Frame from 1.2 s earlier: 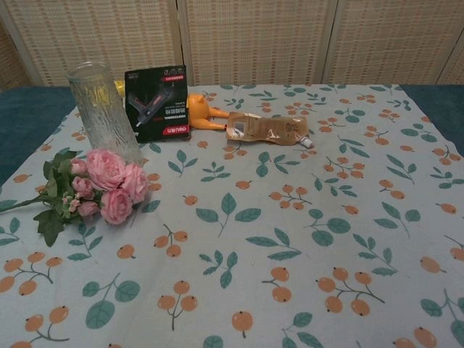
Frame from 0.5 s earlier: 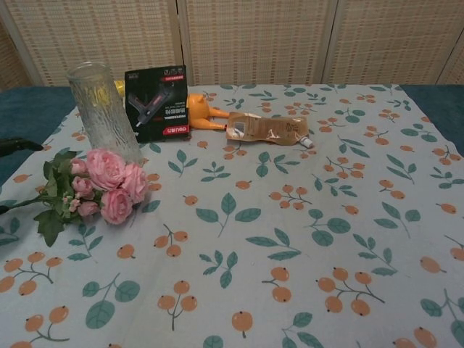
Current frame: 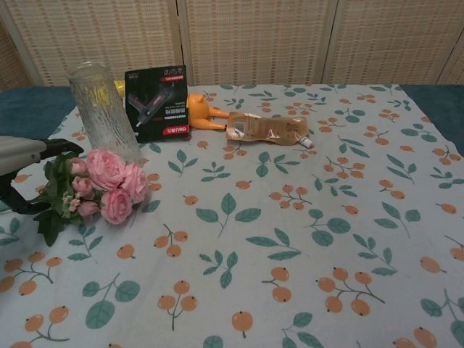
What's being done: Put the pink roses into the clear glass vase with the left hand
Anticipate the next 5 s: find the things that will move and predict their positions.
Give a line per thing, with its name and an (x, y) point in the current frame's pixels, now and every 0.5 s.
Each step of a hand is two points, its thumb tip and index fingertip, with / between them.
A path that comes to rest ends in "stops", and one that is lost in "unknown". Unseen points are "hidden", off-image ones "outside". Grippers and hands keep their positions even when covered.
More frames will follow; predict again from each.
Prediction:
pink rose bouquet: (87, 191) (86, 194) (80, 200) (80, 182) (23, 71) (59, 14) (84, 18) (79, 19) (78, 23) (76, 40) (76, 42)
left robot hand: (49, 206)/(83, 150) (64, 219)/(91, 159) (64, 217)/(85, 171) (64, 204)/(81, 154) outside outside outside outside (95, 39)/(86, 18) (98, 78)/(83, 43) (102, 91)/(77, 43)

